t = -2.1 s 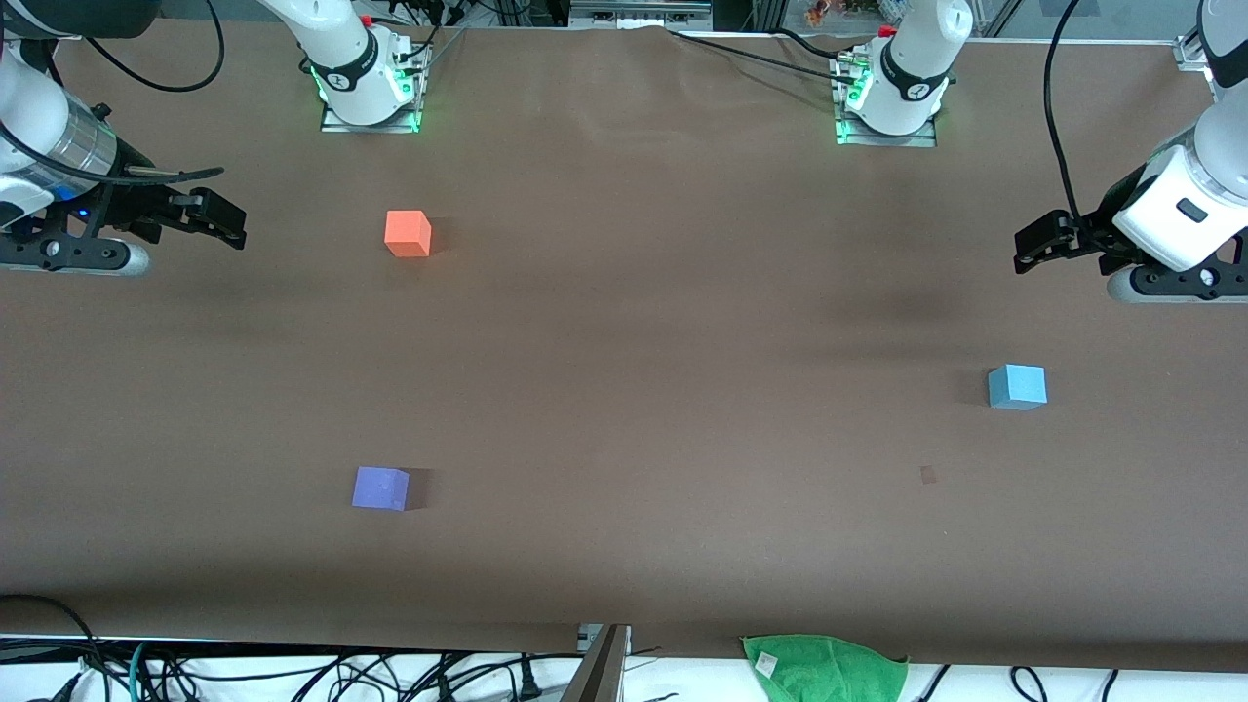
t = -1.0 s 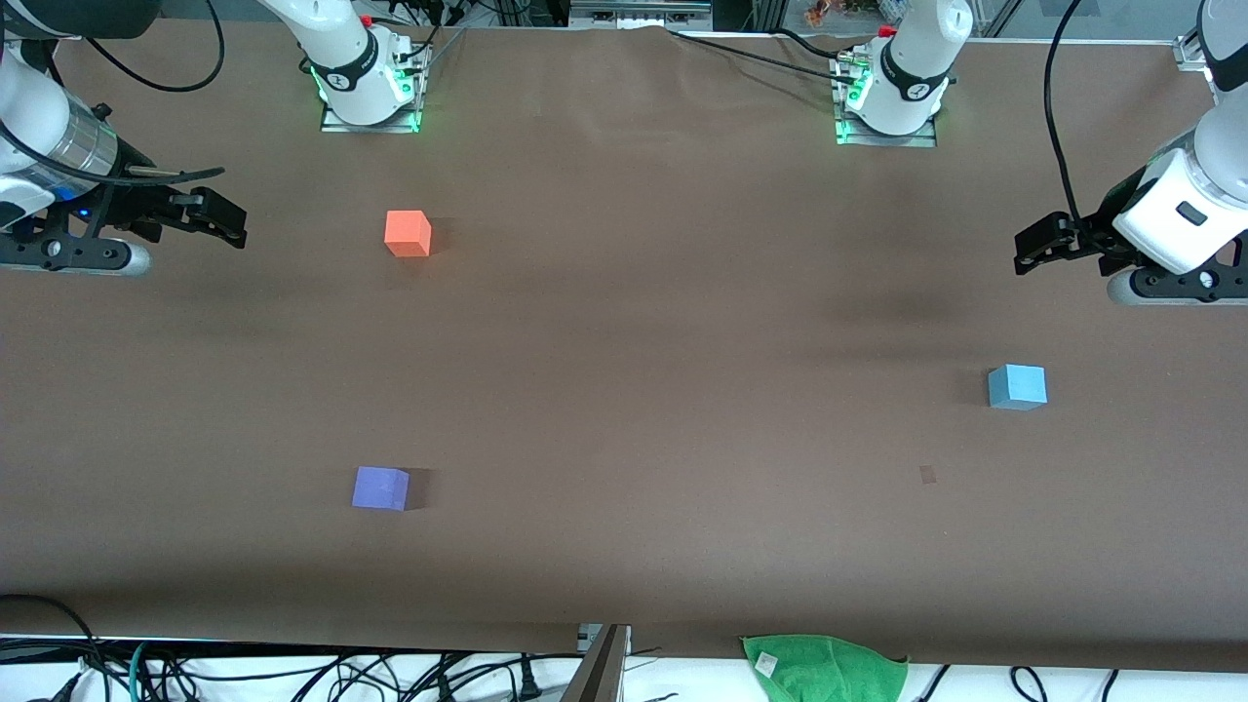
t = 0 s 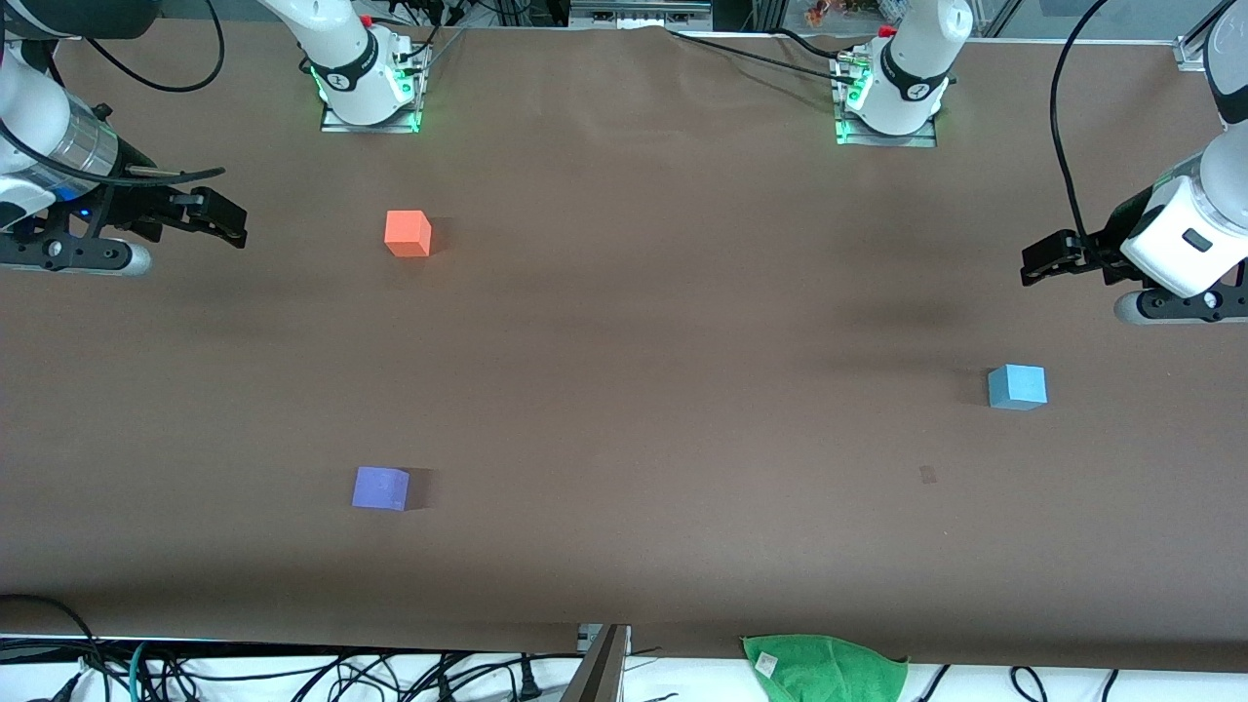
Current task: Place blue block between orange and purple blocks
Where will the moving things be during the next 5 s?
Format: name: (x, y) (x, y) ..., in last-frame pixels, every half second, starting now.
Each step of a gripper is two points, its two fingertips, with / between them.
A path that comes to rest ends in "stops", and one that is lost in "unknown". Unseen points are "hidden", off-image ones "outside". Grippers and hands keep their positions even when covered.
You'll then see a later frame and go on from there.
light blue block: (1016, 386) (1016, 386) (1016, 386) (1016, 386) (1016, 386) (1008, 381) (996, 374) (985, 367) hidden hidden hidden
robot's left gripper: (1026, 277)/(1101, 276) (1025, 279)/(1100, 279) (1046, 344)/(1112, 341) (1033, 378)/(1089, 380) (1008, 382)/(1062, 389) (997, 388)/(1049, 396) (1004, 391)/(1036, 395) (996, 377)/(1032, 385) (835, 350)/(873, 355) (673, 348)/(707, 349) (625, 352)/(655, 350)

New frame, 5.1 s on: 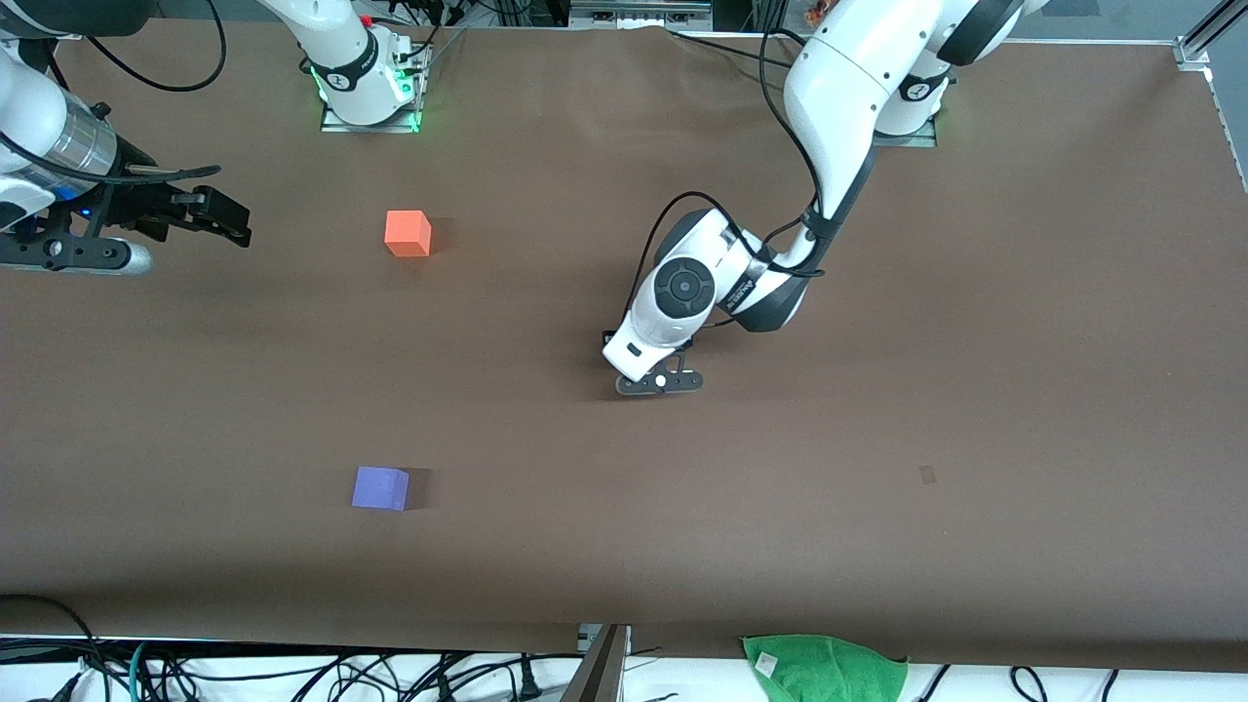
light blue block: hidden hidden (632, 343) (632, 343) (632, 343) (632, 343) (632, 343) (632, 343) (632, 343) (629, 346) (597, 357)
robot's left gripper: (623, 349)/(653, 348) (607, 344)/(658, 343) (659, 301)/(719, 298) (857, 263)/(929, 264) (1000, 262)/(1072, 269) (1013, 243)/(1089, 249) stops
robot's right gripper: (168, 234)/(244, 239) (167, 236)/(244, 241) (176, 260)/(251, 265) (244, 281)/(312, 281) (325, 285)/(388, 279) (522, 302)/(580, 302) (597, 332)/(650, 332) (606, 334)/(658, 331) (607, 344)/(657, 340) (612, 346)/(648, 344) (581, 366)/(615, 365)

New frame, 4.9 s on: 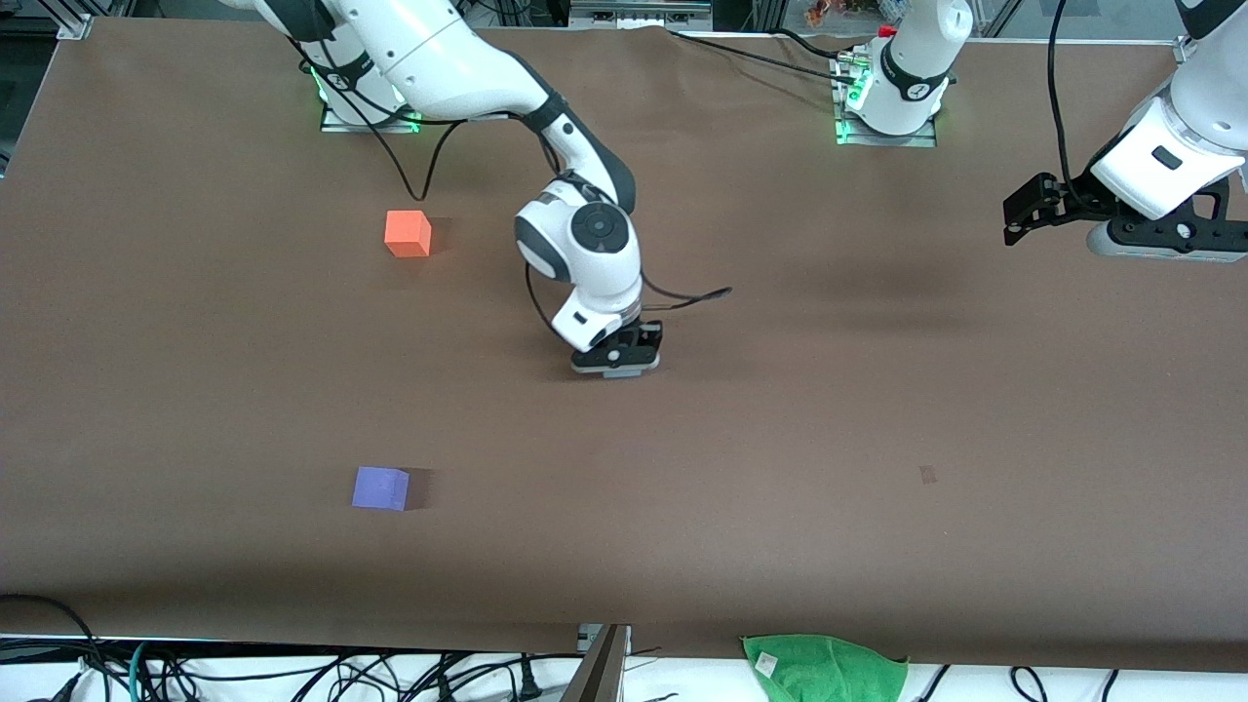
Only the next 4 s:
light blue block: (622, 355) (521, 365) (450, 366) (420, 354) (398, 345) stops
robot's right gripper: (601, 358)/(634, 356) (511, 377)/(546, 376) (397, 359)/(432, 357) (367, 341)/(400, 341) (377, 349)/(410, 349) (374, 350)/(418, 350) (365, 342)/(419, 340) (327, 282)/(395, 279) (197, 226)/(268, 225)

